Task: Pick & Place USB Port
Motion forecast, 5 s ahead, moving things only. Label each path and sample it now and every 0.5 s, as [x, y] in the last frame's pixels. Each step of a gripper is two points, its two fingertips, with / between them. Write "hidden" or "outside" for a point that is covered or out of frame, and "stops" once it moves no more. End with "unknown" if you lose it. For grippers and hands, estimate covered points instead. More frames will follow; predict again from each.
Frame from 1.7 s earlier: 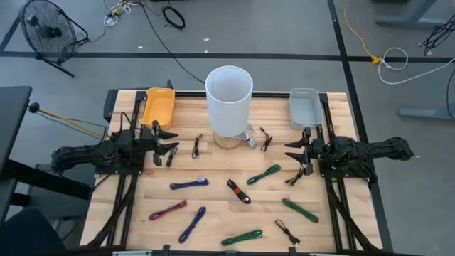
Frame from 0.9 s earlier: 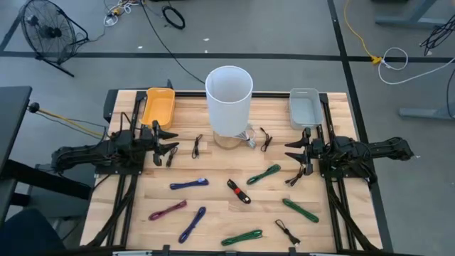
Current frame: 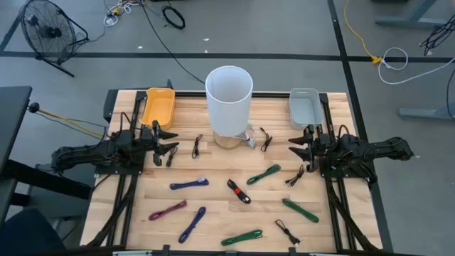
robot's right gripper: [288, 147]/[288, 140] [292, 128]/[293, 123] [272, 125]/[277, 122] [265, 137]/[270, 134] [268, 142]/[273, 139] [264, 145]/[269, 143] [262, 146]/[266, 144] [268, 146]/[268, 146] [262, 145]/[265, 144] [258, 140]/[264, 138] [256, 142]/[262, 140]

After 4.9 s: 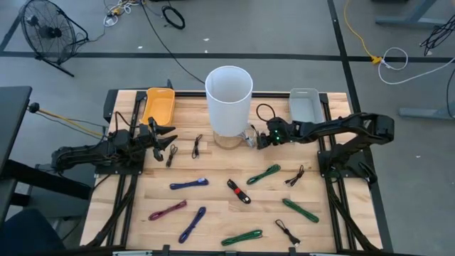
black USB cable: [258, 137] [257, 137] hidden hidden hidden hidden [304, 114] stops
robot's right gripper: [258, 141]/[264, 139] [258, 143]/[259, 142] [265, 134]/[265, 134] [302, 110]/[303, 110] [311, 110]/[311, 110] [307, 113]/[311, 112] [302, 112]/[311, 110] [267, 136]/[270, 133] [266, 187]/[266, 180] [289, 181]/[296, 177] [295, 178]/[304, 176]

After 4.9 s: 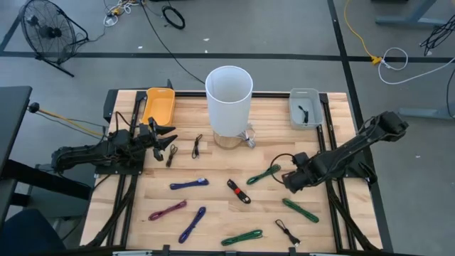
black USB cable: hidden hidden hidden hidden hidden [300, 139] [299, 110] [300, 106] [299, 108] [301, 113] [301, 113]
robot's right gripper: [295, 179]/[304, 176] [295, 175]/[304, 175] [293, 178]/[302, 179] [297, 179]/[298, 179] [304, 161]/[304, 161] [309, 127]/[309, 127] [309, 103]/[309, 103] [311, 104]/[311, 104] [307, 107]/[307, 107] [303, 106]/[310, 104] [289, 115]/[295, 113]

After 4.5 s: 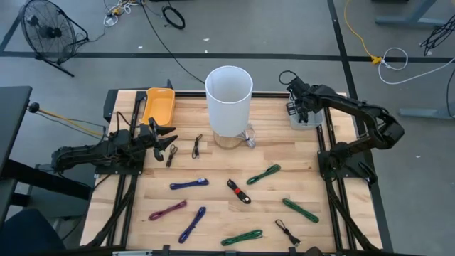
green bundled cable: [264, 174] [264, 174] [264, 174] [264, 174] [264, 174] [264, 174] [264, 174] [265, 174] [250, 166] [233, 147] [230, 143]
robot's right gripper: [303, 106]/[310, 104] [289, 115]/[295, 113] [268, 144]/[272, 140] [265, 171]/[268, 165] [262, 182]/[264, 175] [260, 178]/[262, 168] [259, 182]/[261, 172] [263, 176]/[263, 175] [247, 165]/[247, 165] [231, 147]/[231, 147] [228, 143]/[228, 142]

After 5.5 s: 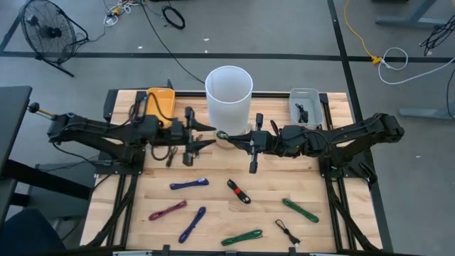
green bundled cable: [230, 140] [230, 141] [230, 142] [196, 119] [147, 114] [147, 103] [154, 105] [156, 108] [155, 111] [162, 114] [162, 114]
robot's left gripper: [217, 130]/[217, 140] [228, 136]/[227, 145] [227, 139]/[227, 139] [195, 115]/[195, 116] [149, 94]/[150, 94] [148, 89]/[148, 89] [157, 95]/[158, 95] [158, 94]/[158, 94] [155, 97]/[158, 98] [156, 99]/[163, 102] [159, 122]/[166, 126]
robot's right gripper: [228, 140]/[228, 140] [229, 141]/[229, 140] [228, 143]/[229, 139] [229, 150]/[230, 140] [229, 150]/[230, 140] stops

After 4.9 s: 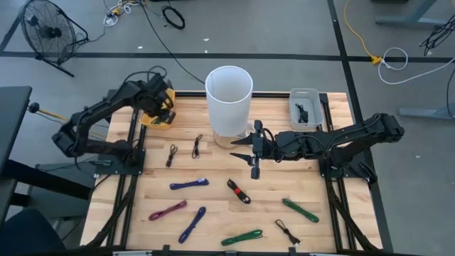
black USB cable: [171, 156] [171, 156] [171, 156] [171, 156] [173, 156] [204, 155] [214, 150] [226, 150] [229, 149] [240, 142] [278, 118]
robot's left gripper: [160, 117]/[166, 120] [162, 145]/[168, 149] [165, 152]/[172, 155] [168, 155]/[175, 159] [175, 158]/[176, 159] [204, 158]/[205, 159] [217, 152]/[217, 154] [230, 149]/[230, 151] [232, 149]/[232, 151] [228, 142]/[228, 150] [227, 142]/[227, 150]
robot's right gripper: [230, 153]/[231, 143] [230, 153]/[231, 143] [230, 153]/[231, 143] [230, 153]/[231, 144] [230, 153]/[231, 144] [230, 153]/[231, 143] [229, 152]/[230, 142] [229, 151]/[230, 141] [229, 148]/[230, 146] [236, 143]/[236, 143] [291, 112]/[291, 112]

